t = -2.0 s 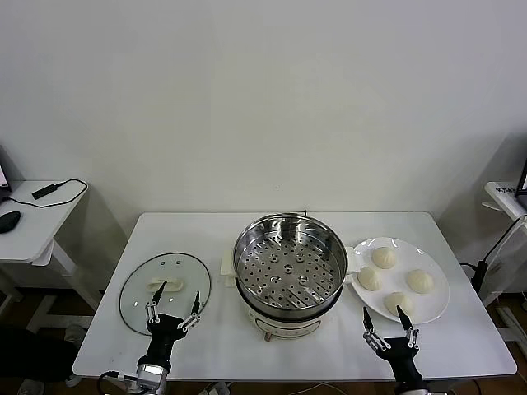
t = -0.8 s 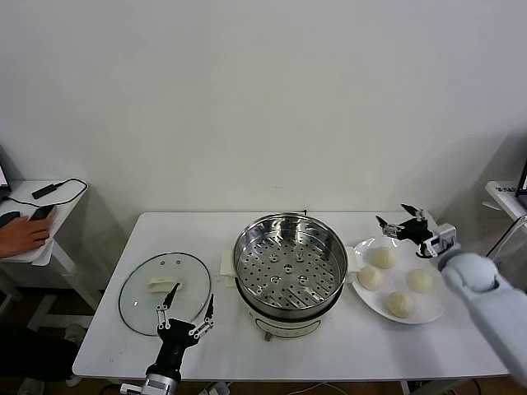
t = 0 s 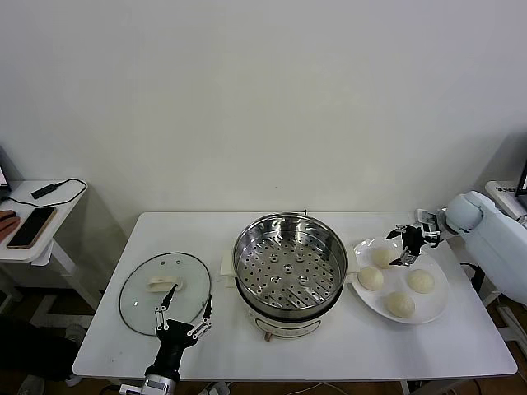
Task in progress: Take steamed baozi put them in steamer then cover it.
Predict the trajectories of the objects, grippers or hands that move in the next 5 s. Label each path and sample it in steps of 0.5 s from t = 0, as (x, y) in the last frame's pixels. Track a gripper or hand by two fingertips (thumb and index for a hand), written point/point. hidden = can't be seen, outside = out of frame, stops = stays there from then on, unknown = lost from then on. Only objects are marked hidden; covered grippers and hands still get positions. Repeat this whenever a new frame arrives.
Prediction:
white baozi: (384, 258) (384, 258) (382, 257) (353, 247) (324, 237) (300, 231) (292, 241) (288, 244) stops
robot's right gripper: (392, 238)/(395, 264) (387, 242)/(393, 267) (386, 244)/(391, 264) (377, 214)/(387, 234) (318, 202)/(338, 217) (287, 232)/(309, 239) (279, 240)/(304, 245) (302, 220)/(330, 237) (364, 227)/(380, 255) (375, 252)/(385, 278) (373, 261)/(381, 287)

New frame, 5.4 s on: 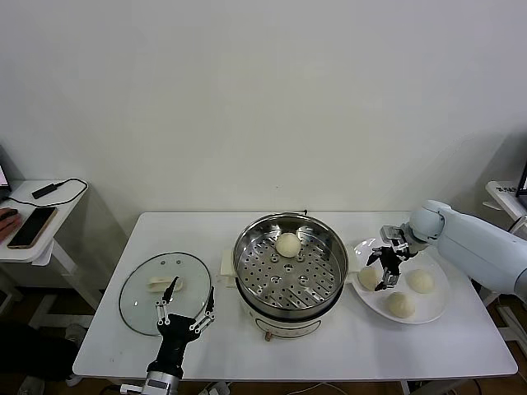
white baozi: (371, 278) (374, 272) (364, 237) (316, 233) (280, 249) (260, 264) stops
white baozi: (399, 304) (399, 304) (399, 304) (399, 304) (399, 304) (399, 304) (399, 304) (399, 304) (399, 304) (399, 304) (391, 290)
robot's left gripper: (175, 276)/(213, 285) (175, 273)/(212, 283) (177, 271)/(215, 281) (181, 268)/(218, 279) (180, 266)/(217, 276) (177, 266)/(214, 276) (176, 266)/(214, 276) (182, 266)/(220, 276) (185, 267)/(223, 277) (181, 268)/(219, 279) (181, 268)/(219, 279)
robot's right gripper: (371, 264)/(378, 289) (376, 261)/(382, 281) (362, 218)/(372, 240) (306, 221)/(317, 244) (268, 242)/(279, 264) (257, 253)/(269, 277) (263, 247)/(276, 275) (339, 229)/(355, 258) (399, 261)/(414, 291) (400, 284)/(412, 314) (396, 288)/(405, 314)

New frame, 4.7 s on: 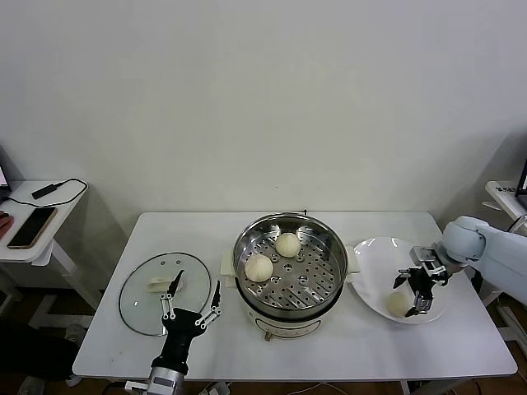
white baozi: (399, 304) (386, 280) (373, 256) (340, 244) (306, 266) (297, 285) (294, 295) stops
robot's right gripper: (397, 286)/(408, 315) (396, 290)/(405, 312) (383, 256)/(395, 279) (322, 231)/(345, 249) (290, 268)/(318, 272) (286, 292)/(314, 290) (279, 294)/(313, 289) (299, 242)/(333, 254) (381, 214)/(400, 241) (417, 240)/(428, 268) (421, 260)/(429, 287)

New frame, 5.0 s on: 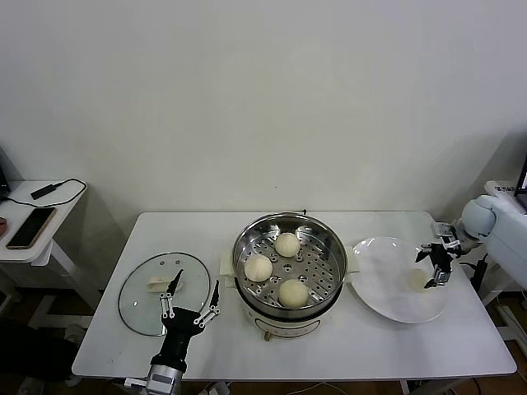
white baozi: (420, 281) (420, 281) (420, 267) (377, 229) (331, 242) (319, 257) (319, 261) stops
human hand: (0, 221)/(5, 221) (1, 214)/(12, 214) (1, 214)/(14, 215) (1, 214)/(15, 215) (1, 214)/(14, 215) (1, 214)/(14, 215) (1, 214)/(12, 215) stops
robot's left gripper: (180, 268)/(217, 279) (179, 269)/(216, 279) (181, 267)/(218, 278) (184, 265)/(221, 276) (183, 264)/(220, 275) (180, 264)/(218, 275) (180, 264)/(217, 275) (180, 264)/(217, 275) (178, 261)/(215, 272) (173, 253)/(209, 266) (167, 258)/(192, 276)
robot's right gripper: (421, 260)/(429, 287) (421, 268)/(426, 290) (419, 251)/(425, 272) (369, 212)/(378, 234) (326, 232)/(338, 254) (317, 247)/(328, 269) (317, 249)/(328, 272) (312, 245)/(326, 273) (289, 197)/(292, 230) (338, 132)/(312, 156) (415, 175)/(380, 181)

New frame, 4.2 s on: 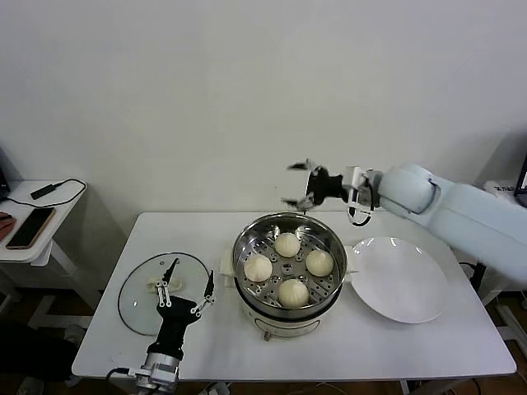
glass lid with white handle: (165, 294) (165, 294) (165, 294) (165, 294) (165, 294) (165, 294) (165, 294) (163, 294) (164, 280) (166, 262) (206, 251)
robot's left gripper: (175, 257)/(212, 269) (171, 251)/(205, 266) (165, 265)/(182, 283) (162, 271)/(171, 290) (158, 266)/(165, 284) (160, 259)/(166, 277) (161, 255)/(166, 271) (162, 263)/(164, 268) (157, 263)/(158, 266) (146, 238)/(148, 240) (191, 205)/(194, 208)
robot's right gripper: (293, 161)/(284, 194) (372, 139)/(340, 155) (429, 203)/(393, 206) (441, 237)/(405, 235) (444, 249)/(408, 246) (446, 255)/(410, 251) (446, 256)/(410, 252) (446, 256)/(410, 252) (441, 254)/(405, 250) stops

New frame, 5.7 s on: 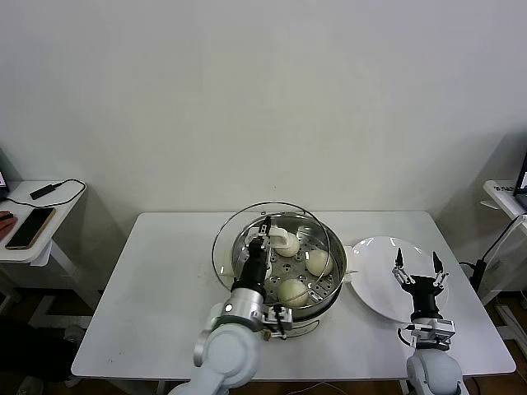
glass lid with white handle: (271, 253) (283, 257) (287, 259) stops
robot's left gripper: (267, 214)/(268, 218) (282, 218)/(282, 221) (289, 219)/(289, 222) (290, 221)/(290, 224) (291, 223)/(291, 226) (290, 224)/(290, 227) (288, 216)/(287, 231) (292, 221)/(292, 241) (280, 224)/(282, 250) (231, 203)/(254, 228) (197, 210)/(229, 225)
robot's right gripper: (437, 252)/(401, 248) (435, 253)/(400, 249) (436, 254)/(401, 250) (436, 254)/(401, 250) (435, 253)/(401, 249) (435, 253)/(401, 249) (434, 253)/(400, 249) (432, 251)/(397, 247) (430, 250)/(396, 246) (427, 252)/(393, 249) (424, 258)/(390, 256)

